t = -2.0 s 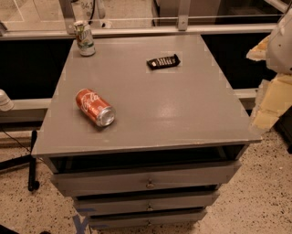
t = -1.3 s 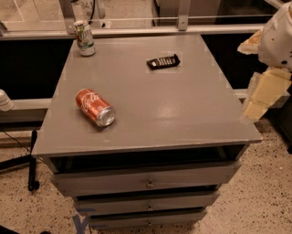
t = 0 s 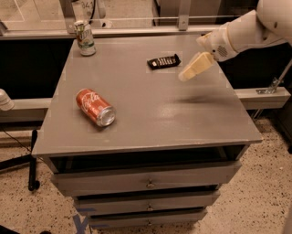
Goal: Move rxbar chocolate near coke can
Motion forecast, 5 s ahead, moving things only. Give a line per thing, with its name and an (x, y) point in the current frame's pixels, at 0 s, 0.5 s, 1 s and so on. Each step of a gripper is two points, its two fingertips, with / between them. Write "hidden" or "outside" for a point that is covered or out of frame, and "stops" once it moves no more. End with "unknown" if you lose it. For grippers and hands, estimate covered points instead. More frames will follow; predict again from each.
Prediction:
black rxbar chocolate bar: (163, 62) (163, 62) (163, 62) (163, 62) (162, 62) (155, 67) stops
robot gripper with yellow fingers: (181, 79)/(197, 40) (172, 73)/(192, 42) (162, 71)/(187, 46) (160, 69)/(177, 52) (164, 60)/(166, 57) (165, 56)/(163, 52) (160, 61)/(158, 57) (161, 66)/(162, 60) (157, 70)/(164, 57) (155, 75)/(171, 50) (156, 75)/(177, 49)

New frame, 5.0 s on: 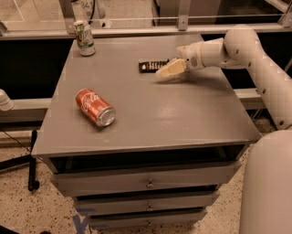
black rxbar chocolate bar: (155, 67) (155, 67) (153, 65) (151, 68) (149, 72) (144, 77) (137, 86) (130, 96) (133, 98) (135, 99) (135, 101)
robot gripper with yellow fingers: (156, 75)/(177, 49) (158, 70)/(170, 54) (161, 66)/(165, 58) (161, 67)/(163, 62) (159, 69)/(160, 64) (154, 69)/(154, 64) (146, 76)/(145, 71) (141, 86)/(141, 81) (143, 89)/(143, 84) (146, 90)/(145, 85) (146, 97)/(150, 82)

